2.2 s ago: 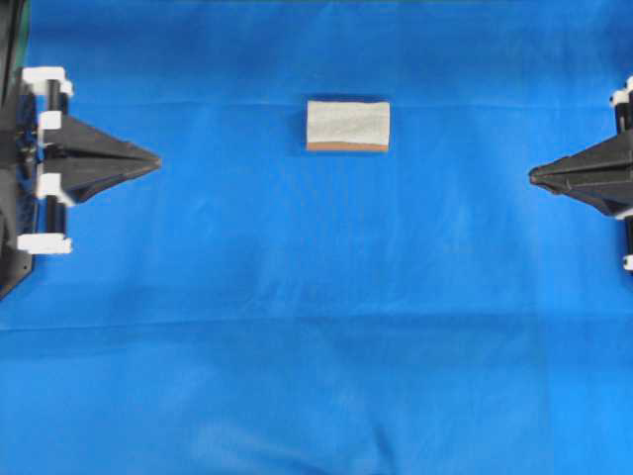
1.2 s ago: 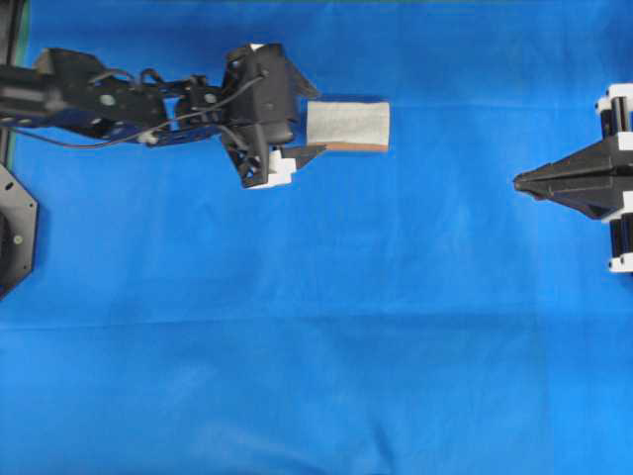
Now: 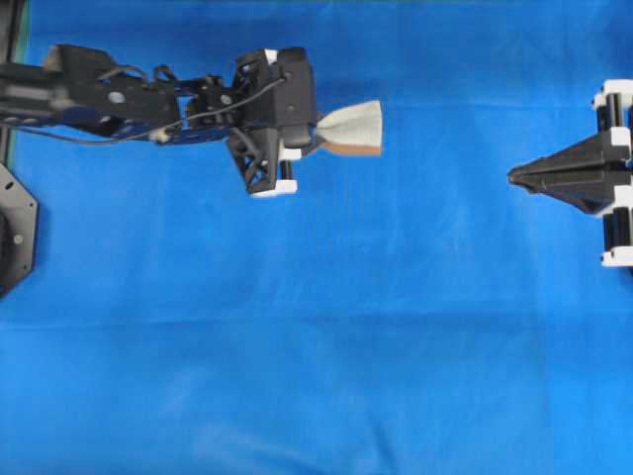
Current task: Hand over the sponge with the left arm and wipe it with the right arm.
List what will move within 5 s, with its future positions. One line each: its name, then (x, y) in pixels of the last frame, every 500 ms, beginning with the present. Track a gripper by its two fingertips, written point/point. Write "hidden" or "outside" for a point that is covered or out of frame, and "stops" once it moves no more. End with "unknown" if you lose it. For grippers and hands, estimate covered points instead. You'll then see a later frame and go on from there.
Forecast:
grey and orange sponge: (343, 130) (335, 169) (328, 209) (324, 224) (323, 224) (322, 224) (321, 224) (334, 222) (341, 235) (348, 240) (352, 200)
robot's left gripper: (333, 127)/(334, 144) (311, 216)/(309, 237) (311, 221)/(308, 240) (311, 217)/(309, 237) (311, 217)/(308, 236) (311, 217)/(309, 234) (315, 204)/(311, 243) (239, 164)/(230, 249) (173, 149)/(162, 239) (178, 153)/(167, 241) (178, 153)/(167, 241)
robot's right gripper: (521, 190)/(520, 168) (513, 185)/(513, 163) (482, 185)/(482, 164) (386, 252)/(380, 173) (340, 255)/(340, 182) (336, 244)/(335, 202) (339, 239)/(339, 205) (357, 237)/(356, 203) (360, 241)/(359, 207) (366, 262)/(365, 233) (367, 198)/(371, 171)

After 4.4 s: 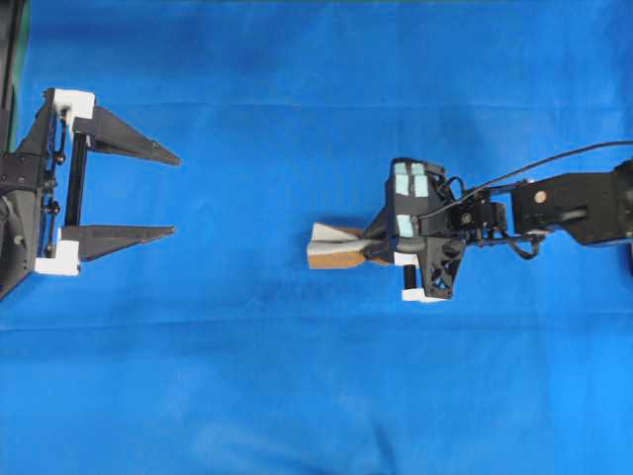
grey and orange sponge: (347, 246) (349, 215) (363, 136) (352, 185) (344, 250) (351, 202) (358, 154) (348, 247) (348, 250) (351, 203) (351, 205)
robot's right gripper: (365, 261)/(364, 232) (366, 219)/(368, 191) (377, 141)/(385, 115) (368, 220)/(371, 193) (363, 284)/(361, 255) (375, 162)/(379, 135) (376, 151)/(381, 125) (369, 279)/(367, 250) (367, 269)/(365, 241) (367, 200)/(370, 173) (364, 213)/(366, 186)

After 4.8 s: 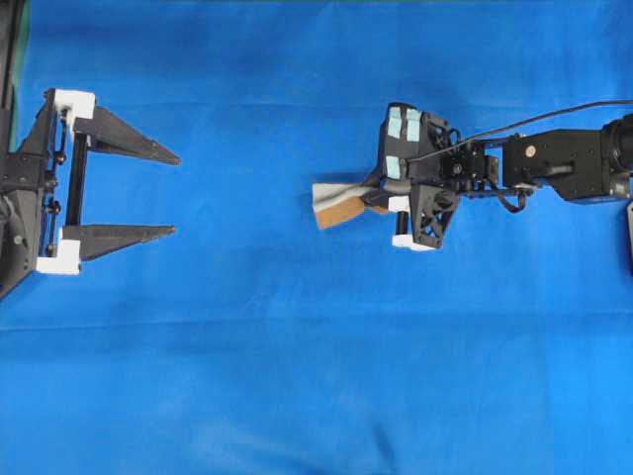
robot's left gripper: (178, 152)/(168, 240) (178, 152)/(168, 240) (178, 152)/(168, 240) (182, 155)/(172, 241) (166, 147)/(155, 236) (106, 145)/(92, 235) (87, 161)/(73, 244) (82, 164)/(67, 246) stops
robot's right gripper: (365, 209)/(367, 182) (362, 235)/(365, 181) (361, 234)/(364, 169) (385, 208)/(388, 131) (416, 200)/(420, 120) (551, 191)/(555, 106) (580, 213)/(581, 137) (568, 218)/(569, 144) stops

